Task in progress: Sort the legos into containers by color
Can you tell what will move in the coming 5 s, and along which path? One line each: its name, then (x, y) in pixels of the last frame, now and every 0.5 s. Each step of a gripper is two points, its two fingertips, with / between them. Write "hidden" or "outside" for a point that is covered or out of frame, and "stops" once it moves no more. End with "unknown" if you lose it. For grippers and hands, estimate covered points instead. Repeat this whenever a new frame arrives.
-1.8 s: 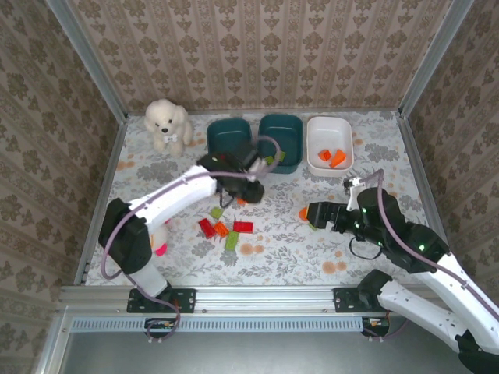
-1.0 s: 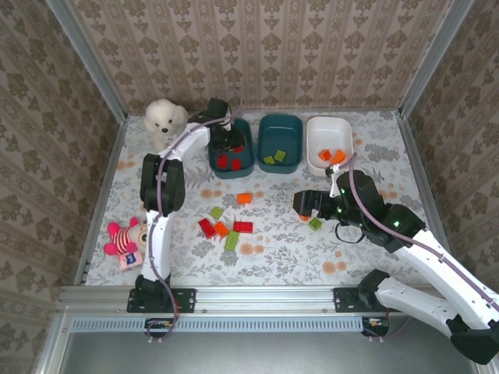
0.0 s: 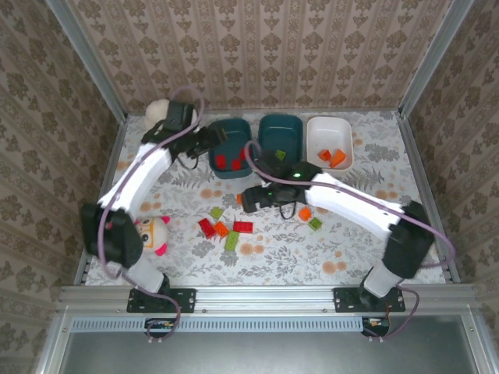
rectangular orange lego brick: (244, 198) (244, 198) (244, 198) (244, 198) hidden hidden (320, 148) hidden (320, 148) stops
robot's left gripper: (207, 148)/(222, 139) (177, 212)/(192, 201) (174, 218)/(189, 207) (183, 216)/(198, 206) (235, 192)/(252, 189) (242, 184)/(259, 181) (237, 184)/(253, 181) (262, 199)/(276, 204) (301, 226)/(315, 237) (302, 225)/(317, 237) (310, 222)/(318, 228)
robot's right gripper: (250, 204)/(277, 197) (229, 201)/(255, 199) (234, 200)/(253, 198) (243, 192)/(255, 192) (314, 134)/(326, 139) (317, 137)/(328, 140) (314, 137)/(334, 143) (308, 134)/(330, 139) (345, 193)/(367, 199) (352, 199)/(374, 206) (352, 201)/(375, 208)

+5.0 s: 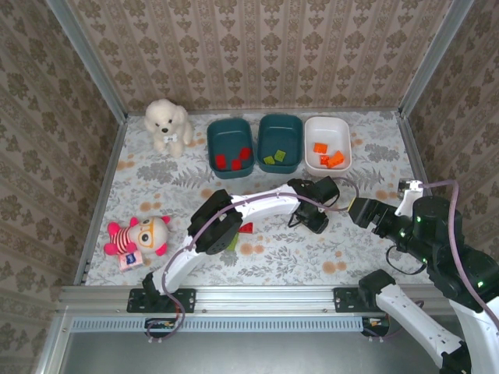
robot's left gripper: (310, 222)/(318, 228) (304, 191)/(312, 195) (280, 147)/(287, 147) (286, 155)/(293, 153) (285, 156)/(297, 153) (249, 140)/(262, 134) (164, 216)/(177, 204) (146, 252)/(159, 237) (147, 248)/(161, 233) (156, 237)/(170, 223) (208, 202)/(224, 195)
robot's right gripper: (352, 201)/(375, 208) (351, 200)/(374, 207) (340, 192)/(363, 200) (339, 193)/(361, 202) (336, 193)/(359, 202) (294, 204)/(320, 201) (221, 232)/(237, 217) (215, 237)/(228, 221) (219, 238)/(228, 227) (224, 226)/(230, 219) (310, 138)/(319, 139)

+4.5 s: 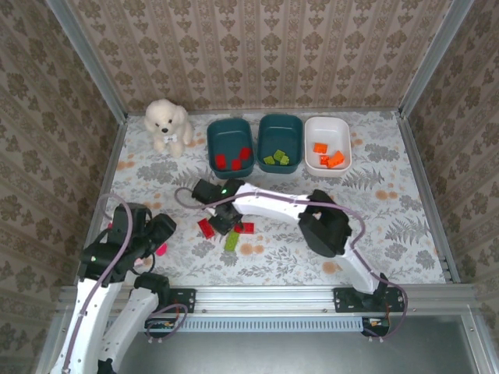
long red lego brick: (244, 228) (244, 228) (244, 228) (244, 228) (244, 228) (244, 228) (244, 228) (246, 228) (242, 164) (236, 150) (234, 151)
robot's left gripper: (156, 237)/(170, 224) (207, 203)/(223, 195) (223, 184)/(238, 178) (222, 191)/(238, 186) (231, 214)/(258, 220) (229, 226)/(257, 227) (233, 225)/(256, 227) (238, 226)/(254, 226) (233, 164)/(250, 161) (227, 148)/(242, 144) (222, 146)/(235, 141)
robot's right gripper: (224, 227)/(230, 220) (309, 139)/(318, 139) (323, 130)/(331, 132) (318, 131)/(332, 137) (311, 105)/(335, 114) (318, 169)/(342, 178) (319, 184)/(341, 192) (318, 184)/(340, 193) (316, 185)/(338, 194) (309, 188)/(331, 197) (309, 188)/(331, 197)

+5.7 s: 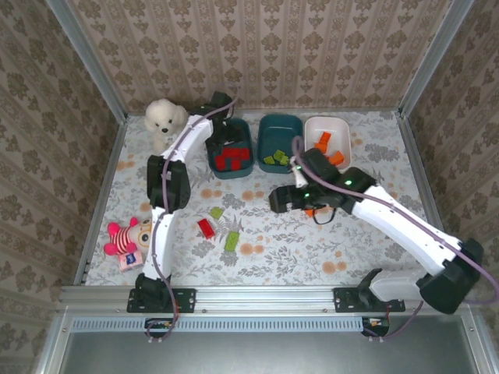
long green lego brick: (232, 241) (232, 241) (232, 241) (232, 241) (253, 199) (274, 153) (277, 139) stops
long red lego brick: (207, 228) (207, 228) (207, 228) (207, 228) (207, 228) (207, 228) (207, 228) (207, 228) (207, 228) (205, 229) (205, 200)
robot's left gripper: (218, 149)/(238, 142) (185, 157)/(207, 144) (151, 216)/(171, 201) (146, 227)/(167, 213) (164, 229)/(184, 218) (186, 221)/(205, 211) (187, 215)/(207, 204) (188, 224)/(209, 213) (197, 232)/(216, 223) (198, 234)/(211, 228) (198, 209)/(205, 206)
robot's right gripper: (274, 204)/(300, 200) (229, 237)/(247, 228) (222, 238)/(241, 238) (228, 241)/(241, 243) (236, 227)/(244, 229) (275, 144)/(282, 147) (276, 137)/(282, 140) (269, 131)/(285, 139) (249, 139)/(267, 141) (261, 160)/(279, 162) (265, 164)/(283, 166)

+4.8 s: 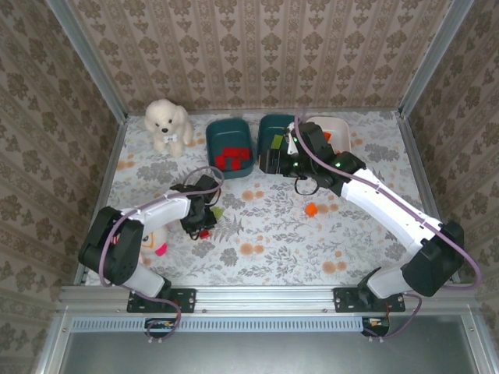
long red lego brick: (202, 229) (209, 155) (226, 136) (232, 136) (236, 139) stops
small green lego brick: (217, 213) (217, 213) (217, 213) (217, 213) (217, 213) hidden hidden hidden hidden hidden (292, 150)
robot's left gripper: (198, 231)/(205, 228) (207, 155)/(214, 153) (226, 130)/(232, 128) (228, 142)/(239, 137) (210, 136)/(226, 125) (165, 215)/(179, 199) (159, 234)/(172, 216) (163, 233)/(176, 216) (196, 217)/(213, 206) (221, 189)/(239, 182) (223, 186)/(241, 179)
robot's right gripper: (263, 162)/(280, 164) (264, 170)/(281, 171) (268, 179)/(285, 180) (274, 184)/(291, 186) (240, 201)/(259, 195) (214, 218)/(228, 204) (215, 220)/(226, 208) (218, 214)/(222, 210) (269, 146)/(275, 144) (284, 144)/(290, 144) (283, 147)/(298, 149)

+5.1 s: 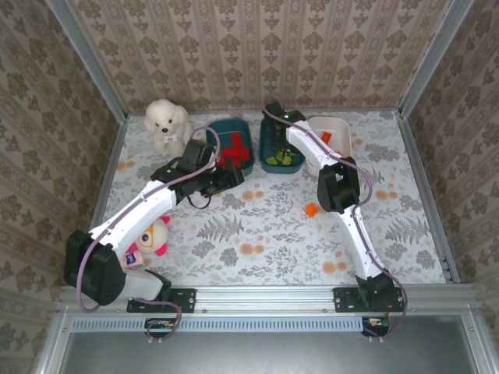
square orange lego brick: (311, 210) (311, 210) (311, 210) (312, 210) (315, 204) (316, 195) hidden hidden (334, 147) stops
robot's left gripper: (223, 186)/(240, 179) (216, 199)/(232, 194) (213, 210)/(228, 203) (211, 207)/(225, 199) (211, 206)/(225, 198) (226, 170)/(239, 161) (246, 128)/(257, 119) (250, 125)/(262, 115) (250, 135)/(262, 125) (185, 183)/(208, 171) (135, 203)/(164, 198)
robot's right gripper: (282, 147)/(297, 149) (294, 163)/(314, 166) (306, 218)/(330, 214) (307, 210)/(323, 207) (309, 208)/(318, 207) (317, 158)/(325, 160) (329, 139)/(337, 141) (331, 143)/(341, 146) (325, 127)/(345, 133) (330, 163)/(363, 170) (352, 194)/(382, 199)

